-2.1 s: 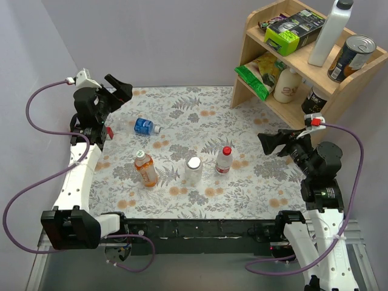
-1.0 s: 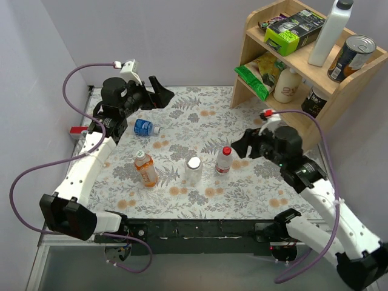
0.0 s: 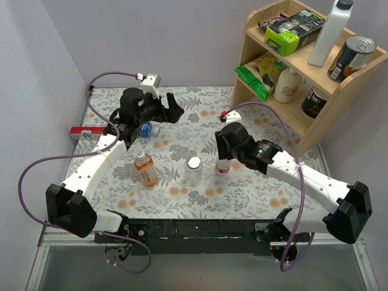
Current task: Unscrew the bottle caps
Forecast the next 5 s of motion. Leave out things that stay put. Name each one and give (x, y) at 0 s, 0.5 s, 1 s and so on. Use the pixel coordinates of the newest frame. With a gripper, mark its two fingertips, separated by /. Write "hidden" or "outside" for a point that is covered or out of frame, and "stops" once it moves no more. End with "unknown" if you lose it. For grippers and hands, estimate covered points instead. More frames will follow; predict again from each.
small clear bottle with red label: (224, 161) (224, 160) (226, 155) (223, 149) (216, 150) (212, 151) (208, 154) (206, 158) (204, 152) (205, 151) (206, 149)
red bottle cap: hidden hidden hidden hidden hidden hidden hidden (215, 142) (213, 134) hidden hidden
robot's left gripper: (164, 107)/(183, 110) (160, 98)/(178, 97) (191, 118)/(206, 128) (213, 139)/(221, 160) (209, 135)/(220, 156) (212, 138)/(222, 157) (216, 145)/(221, 155) (217, 154)/(217, 164) (213, 143)/(216, 152) (214, 141)/(221, 149) (211, 139)/(219, 146)
robot's right gripper: (219, 150)/(230, 147) (222, 150)/(229, 148) (227, 146)/(234, 144) (224, 129)/(231, 126) (216, 134)/(222, 131) (212, 137)/(218, 134) (213, 137)/(218, 134) (211, 144)/(214, 138) (215, 140)/(226, 126) (209, 130)/(223, 125) (209, 127)/(225, 125)

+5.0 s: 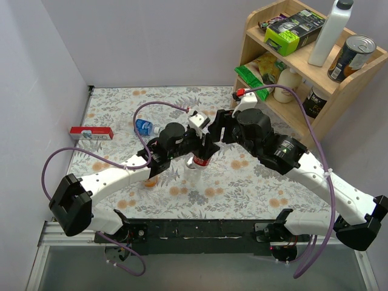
small clear bottle with red label: (206, 149) (206, 149) (208, 152) (208, 155) (207, 159) (207, 163) (208, 159) (210, 153) (209, 153) (210, 156) (210, 156)
red bottle cap: hidden (215, 129) (216, 133) (216, 137) (216, 141) (216, 145) (217, 140) (217, 133) (217, 134) (219, 136) (219, 136)
robot's left gripper: (211, 139)/(219, 146) (212, 140)/(220, 147) (214, 142)/(221, 150) (213, 142)/(221, 151) (215, 148)/(221, 157) (218, 157)/(219, 167) (219, 150)/(222, 160) (218, 145)/(223, 154) (217, 146)/(223, 154) (219, 146)/(224, 156) (222, 160)/(221, 171)
robot's right gripper: (209, 127)/(225, 125) (212, 129)/(226, 127) (212, 128)/(222, 128) (212, 129)/(218, 128) (213, 134)/(218, 132) (212, 143)/(215, 138) (217, 135)/(226, 126) (210, 136)/(223, 130) (211, 134)/(222, 131) (212, 134)/(218, 132) (212, 149)/(215, 142)

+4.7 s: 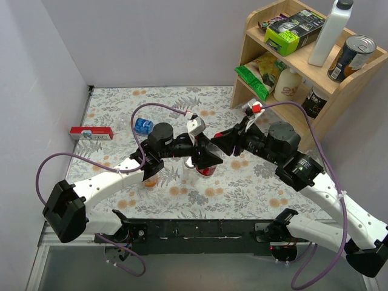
small clear bottle with red label: (210, 157) (211, 155) (211, 154) (210, 152) (206, 147) (192, 129) (188, 128) (190, 132) (196, 140) (199, 141) (208, 128)
red bottle cap: (219, 138) (220, 135) (221, 132) (220, 129) (213, 113) (197, 101) (191, 101) stops
robot's left gripper: (221, 151)/(224, 161) (222, 164)/(220, 175) (222, 159)/(222, 170) (219, 146)/(225, 155) (214, 141)/(222, 149) (196, 122)/(206, 128) (186, 115)/(196, 121) (196, 123)/(204, 131) (203, 130)/(209, 139) (205, 132)/(211, 142) (200, 124)/(213, 142)
robot's right gripper: (212, 138)/(217, 134) (214, 153)/(215, 146) (214, 152)/(221, 138) (222, 133)/(233, 127) (225, 131)/(237, 129) (225, 130)/(241, 129) (218, 125)/(232, 124) (215, 116)/(228, 111) (198, 125)/(209, 117) (196, 125)/(201, 122) (205, 113)/(211, 111)

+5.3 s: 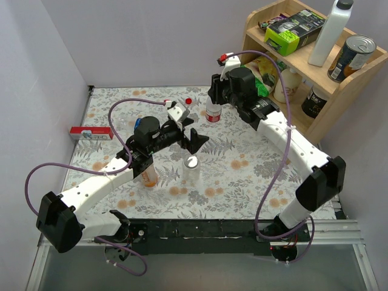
small clear bottle with red label: (214, 107) (209, 101) (208, 95) stops
robot's left gripper: (193, 121)/(209, 136) (176, 112)/(195, 121) (177, 113)/(196, 122) (177, 113)/(196, 122) (177, 113)/(196, 122) (177, 113)/(196, 122) (180, 113)/(198, 121) (167, 106)/(185, 108) (166, 109)/(184, 110) stops
robot's right gripper: (210, 92)/(217, 90) (205, 91)/(211, 89) (205, 84)/(210, 82) (205, 82)/(211, 80) (202, 80)/(215, 77) (201, 80)/(216, 76) (202, 67)/(219, 61) (204, 125)/(219, 118) (184, 162)/(199, 153) (184, 164)/(198, 156) (187, 162)/(198, 156)

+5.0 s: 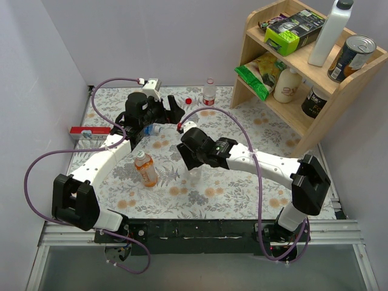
clear bottle with silver cap: (193, 169) (230, 146) (226, 149) (221, 152) (217, 155) (213, 160) (212, 159) (211, 145) stops
robot's left gripper: (166, 110)/(184, 111) (189, 116)/(199, 124) (212, 141)/(222, 158) (216, 144)/(224, 163) (217, 149)/(224, 163) (217, 158)/(219, 170) (218, 154)/(220, 166) (213, 141)/(221, 153) (213, 141)/(223, 152) stops
robot's right gripper: (188, 162)/(198, 156) (229, 138)/(240, 136) (223, 139)/(231, 137) (220, 142)/(227, 139) (218, 143)/(224, 140) (218, 151)/(220, 144) (218, 150)/(221, 141) (226, 143)/(236, 137) (218, 141)/(230, 140) (218, 134)/(229, 134) (215, 133)/(226, 133)

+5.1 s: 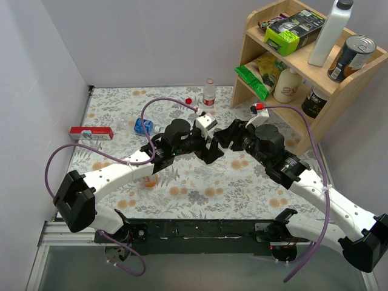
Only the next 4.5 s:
clear bottle with silver cap: (214, 146) (213, 147) (209, 152) (208, 155) (209, 146) (209, 140) (208, 141) (208, 143) (209, 148) (209, 157)
robot's left gripper: (214, 142)/(224, 153) (215, 143)/(224, 155) (216, 150)/(216, 163) (216, 154)/(215, 167) (213, 141)/(217, 154) (210, 135)/(219, 148) (210, 135)/(219, 148) (210, 136)/(219, 149) (216, 143)/(221, 158) (219, 156)/(216, 170)
robot's right gripper: (215, 133)/(226, 133) (215, 135)/(225, 133) (213, 145)/(217, 135) (214, 149)/(219, 136) (222, 140)/(232, 129) (209, 134)/(222, 131) (206, 130)/(220, 128) (207, 129)/(220, 128) (212, 135)/(221, 131) (213, 151)/(215, 139)

